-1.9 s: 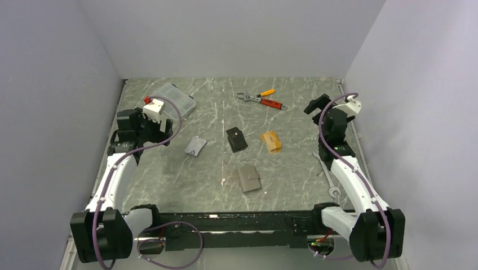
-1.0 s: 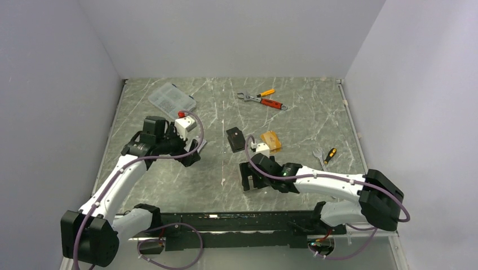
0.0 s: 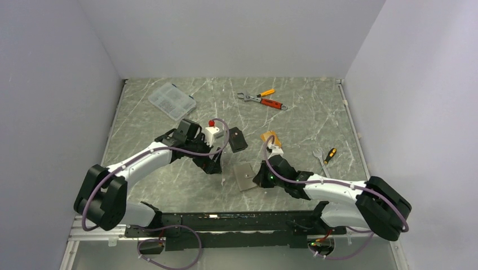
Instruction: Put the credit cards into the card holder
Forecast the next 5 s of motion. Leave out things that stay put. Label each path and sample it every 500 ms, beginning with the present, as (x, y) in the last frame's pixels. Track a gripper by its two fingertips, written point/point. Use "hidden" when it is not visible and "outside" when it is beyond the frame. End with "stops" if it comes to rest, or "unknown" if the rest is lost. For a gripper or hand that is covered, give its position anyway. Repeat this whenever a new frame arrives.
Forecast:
grey card holder: (246, 177) (244, 177) (241, 172) (236, 162) (230, 155) (225, 152) stops
robot's left gripper: (210, 160)/(221, 171) (222, 159)/(231, 168) (225, 159)/(231, 167) (227, 155)/(230, 160) (225, 150)/(225, 152) (223, 147)/(223, 147) stops
robot's right gripper: (254, 179)/(255, 179) (251, 177)/(251, 176) (249, 170)/(249, 170) (243, 160)/(244, 160) (240, 156)/(240, 156) (238, 149)/(251, 145) (224, 156)/(241, 150) (224, 152)/(236, 148) (227, 147)/(229, 147) (229, 145)/(229, 145) (242, 140)/(243, 140)

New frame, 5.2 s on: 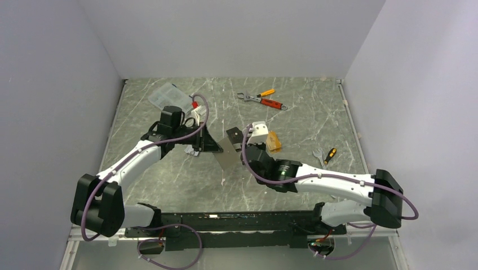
grey card holder: (226, 154) (238, 171) (240, 175) stops
stack of silver credit cards: (196, 146) (196, 146) (196, 146) (196, 146) (196, 146) (196, 146) (196, 146) (196, 146) (196, 148) (201, 153) (202, 154)
robot's left gripper: (222, 150)/(222, 150) (238, 167)/(238, 167) (231, 169)/(235, 172) (223, 147)/(232, 159) (183, 130)/(199, 135) (184, 138)/(199, 142) (188, 140)/(196, 142) (194, 140)/(195, 140) (195, 141)/(195, 141) (187, 137)/(193, 138) (181, 137)/(187, 139)
robot's right gripper: (246, 144)/(246, 144) (258, 166)/(259, 166) (260, 174)/(260, 174) (259, 174)/(267, 173) (243, 134)/(256, 133) (220, 140)/(228, 139) (213, 138)/(221, 138) (207, 142)/(217, 143) (204, 140)/(213, 142) (203, 143)/(213, 145) (210, 150)/(222, 150)

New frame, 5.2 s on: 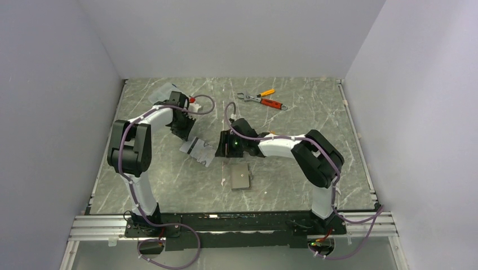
silver credit card: (193, 148) (195, 146) (199, 145) (200, 148) (202, 150) (203, 150) (203, 151) (201, 151) stops
robot's left gripper: (184, 139)/(187, 140) (187, 141)/(188, 142) (194, 149)/(195, 150) (189, 151)/(191, 151) (193, 151)/(197, 151) (189, 147)/(195, 148) (191, 150)/(198, 151) (193, 150)/(201, 150) (194, 151)/(197, 151) stops
robot's right gripper: (216, 155)/(226, 156) (204, 161)/(213, 161) (200, 156)/(208, 157) (204, 155)/(212, 155) (205, 155)/(213, 155) (206, 154)/(213, 155) (208, 152)/(215, 153) (206, 152)/(211, 152) (203, 156)/(207, 156) (208, 153)/(215, 154) (206, 151)/(214, 153)

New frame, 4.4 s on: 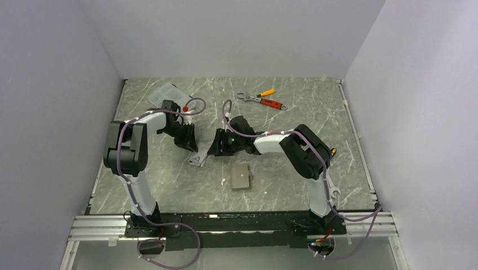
robot's left gripper: (196, 151)/(198, 151) (196, 151)/(197, 150) (194, 150)/(194, 150) (194, 151)/(194, 151) (192, 151)/(192, 150) (192, 151)/(192, 151) (192, 150)/(192, 150) (190, 149)/(190, 149) (194, 146)/(194, 146) (195, 144)/(195, 144) (194, 143)/(195, 141)
robot's right gripper: (208, 153)/(215, 154) (206, 151)/(214, 153) (203, 152)/(211, 154) (198, 148)/(204, 150) (198, 149)/(204, 152) (198, 149)/(204, 152) (198, 149)/(204, 152) (198, 149)/(204, 152) (200, 150)/(205, 153) (200, 143)/(201, 145) (201, 142)/(201, 142)

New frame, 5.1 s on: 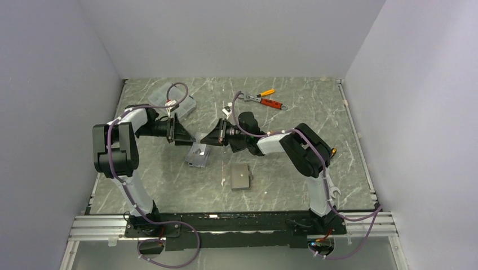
silver credit card: (199, 144) (203, 135) (204, 138) (203, 143) (202, 146) (202, 145) (218, 153) (237, 163) (252, 172) (259, 177) (259, 178)
robot's left gripper: (195, 143)/(195, 139) (198, 136)/(198, 139) (204, 143)/(203, 145) (203, 144)/(202, 146) (202, 141)/(202, 141) (202, 138)/(202, 138) (202, 138)/(202, 139) (206, 149)/(207, 153) (217, 158)/(219, 163) (231, 165)/(233, 176) (247, 171)/(247, 187)
robot's right gripper: (201, 141)/(201, 141) (205, 134)/(205, 134) (206, 135)/(206, 135) (205, 139)/(205, 139) (203, 146)/(203, 146) (204, 151)/(207, 149) (203, 147)/(203, 147) (239, 167)/(240, 167) (255, 175)/(255, 175) (260, 178)/(260, 178) (258, 180)/(258, 180)

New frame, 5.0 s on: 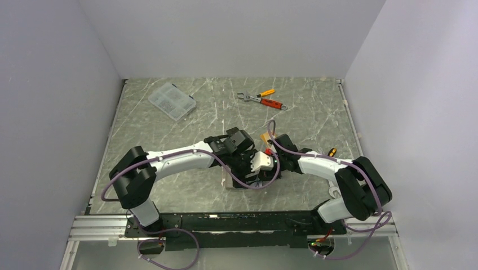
silver credit card: (259, 178) (258, 178) (258, 178) (257, 178) (256, 178) (260, 173) (252, 175) (248, 179) (247, 183) (241, 181) (229, 178)
robot's left gripper: (248, 172)/(248, 188) (248, 177)/(248, 193) (244, 170)/(244, 186) (232, 161)/(234, 177) (215, 163)/(218, 178) (217, 163)/(220, 177) (217, 164)/(220, 177) (217, 163)/(220, 176) (217, 164)/(220, 176) (216, 163)/(218, 175) (210, 159)/(213, 170)
robot's right gripper: (257, 180)/(257, 180) (257, 181)/(257, 181) (256, 181)/(257, 181) (257, 181)/(257, 181) (257, 181)/(257, 181) (261, 175)/(261, 175) (248, 174)/(249, 174) (247, 181)/(247, 181) (246, 184)/(246, 184) (240, 180)/(241, 180) (230, 177)/(230, 177)

